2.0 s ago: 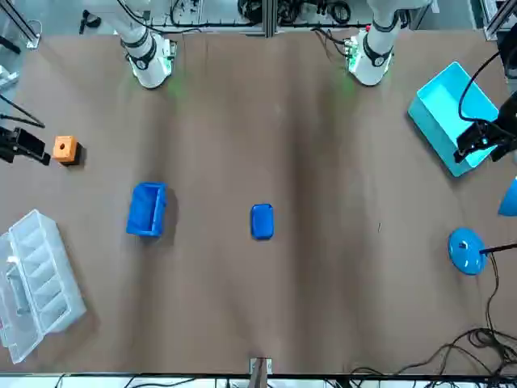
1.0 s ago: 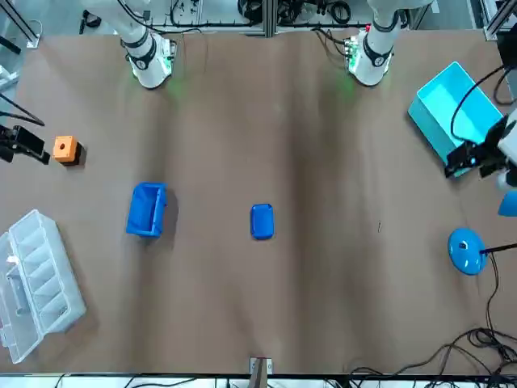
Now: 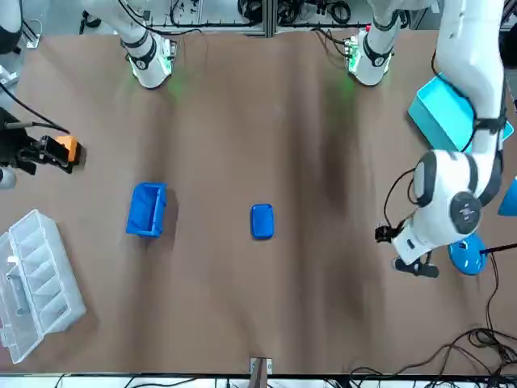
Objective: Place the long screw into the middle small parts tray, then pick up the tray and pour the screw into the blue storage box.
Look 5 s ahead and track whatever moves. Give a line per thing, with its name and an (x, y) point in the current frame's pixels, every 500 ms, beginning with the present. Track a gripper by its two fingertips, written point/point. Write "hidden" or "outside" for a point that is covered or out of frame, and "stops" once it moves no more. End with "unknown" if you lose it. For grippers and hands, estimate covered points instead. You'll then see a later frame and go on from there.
left gripper: (69, 173)/(72, 164) (68, 174)/(71, 165) (64, 174)/(67, 165) (59, 173)/(62, 165) (54, 173)/(57, 165) (48, 174)/(51, 166) (48, 172)/(51, 164) (43, 170)/(47, 162) (50, 170)/(53, 161) (46, 173)/(49, 164) (47, 179)/(50, 170)
right gripper: (376, 233)/(377, 242) (370, 228)/(373, 236) (371, 226)/(373, 233) (373, 224)/(375, 231) (374, 222)/(377, 229) (376, 223)/(378, 228) (376, 223)/(377, 227) (358, 222)/(360, 226) (316, 215)/(317, 219) (277, 206)/(279, 210) (266, 215)/(267, 219)

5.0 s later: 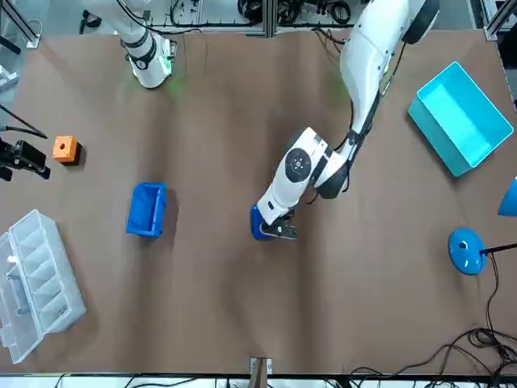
left gripper: (47, 179)/(50, 170) (50, 176)/(54, 168) (52, 173)/(55, 165) (61, 172)/(64, 164) (104, 178)/(105, 165) (187, 194)/(189, 183) (229, 210)/(232, 201) (254, 217)/(256, 210) (257, 215)/(259, 209) stops
right gripper: (266, 215)/(267, 219) (264, 217)/(266, 221) (263, 216)/(265, 223) (275, 199)/(278, 207) (343, 179)/(346, 190) (418, 148)/(421, 158) (431, 131)/(434, 141) (442, 123)/(444, 132) (444, 122)/(447, 132) (450, 124)/(452, 133) (451, 124)/(453, 133)

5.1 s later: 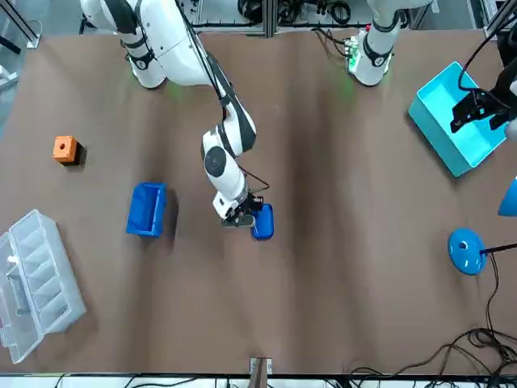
long screw: (269, 221) (269, 221) (272, 221) (274, 224) (272, 233) (257, 240) (208, 235) (168, 219) (142, 210) (135, 200) (132, 200)
small blue parts tray: (262, 221) (262, 221) (265, 222) (266, 225) (265, 233) (250, 239) (199, 235) (158, 220) (131, 210) (125, 200) (122, 198)
left gripper: (255, 217)/(259, 213) (255, 217)/(258, 214) (256, 217)/(259, 215) (258, 218)/(260, 217) (257, 224)/(259, 221) (241, 227)/(244, 225) (188, 224)/(191, 222) (145, 210)/(147, 208) (118, 203)/(121, 200) (112, 194)/(114, 192) (110, 192)/(113, 190)
right gripper: (451, 124)/(453, 133) (450, 124)/(453, 133) (449, 126)/(452, 135) (451, 127)/(453, 137) (450, 128)/(452, 137) (449, 129)/(452, 138) (447, 129)/(450, 138) (445, 132)/(448, 142) (445, 139)/(447, 149) (439, 145)/(442, 154) (438, 145)/(440, 154)

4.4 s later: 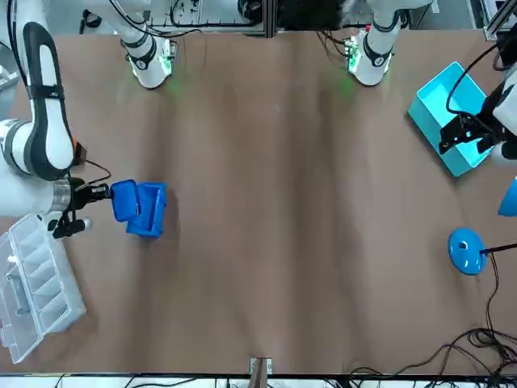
small blue parts tray: (125, 200) (122, 198) (120, 196) (122, 199) (124, 201) (126, 204) (132, 205) (145, 204) (150, 206) (154, 209) (171, 209)
left gripper: (112, 195)/(115, 192) (111, 193)/(113, 190) (109, 191)/(111, 188) (112, 193)/(115, 191) (116, 196)/(118, 194) (119, 199)/(121, 196) (124, 200)/(126, 198) (135, 197)/(137, 195) (140, 198)/(143, 196) (145, 200)/(148, 197) (161, 198)/(165, 196)
right gripper: (439, 145)/(442, 154) (438, 145)/(440, 154) (436, 145)/(439, 154) (437, 148)/(440, 157) (438, 151)/(441, 160) (439, 154)/(442, 163) (437, 152)/(440, 161) (431, 150)/(433, 159) (433, 144)/(435, 153) (436, 138)/(438, 147) (438, 135)/(441, 144)

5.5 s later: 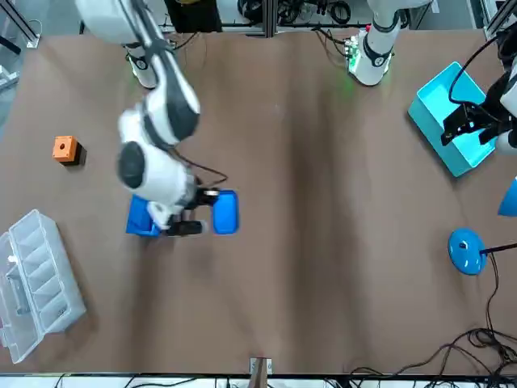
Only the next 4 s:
small blue parts tray: (225, 212) (271, 215) (282, 217) (284, 219) stops
left gripper: (216, 200)/(219, 197) (263, 203)/(267, 201) (275, 206)/(278, 203) (277, 209)/(281, 206) (278, 213)/(281, 209) (270, 222)/(272, 215) (237, 224)/(238, 214) (165, 216)/(166, 204) (106, 196)/(107, 184)

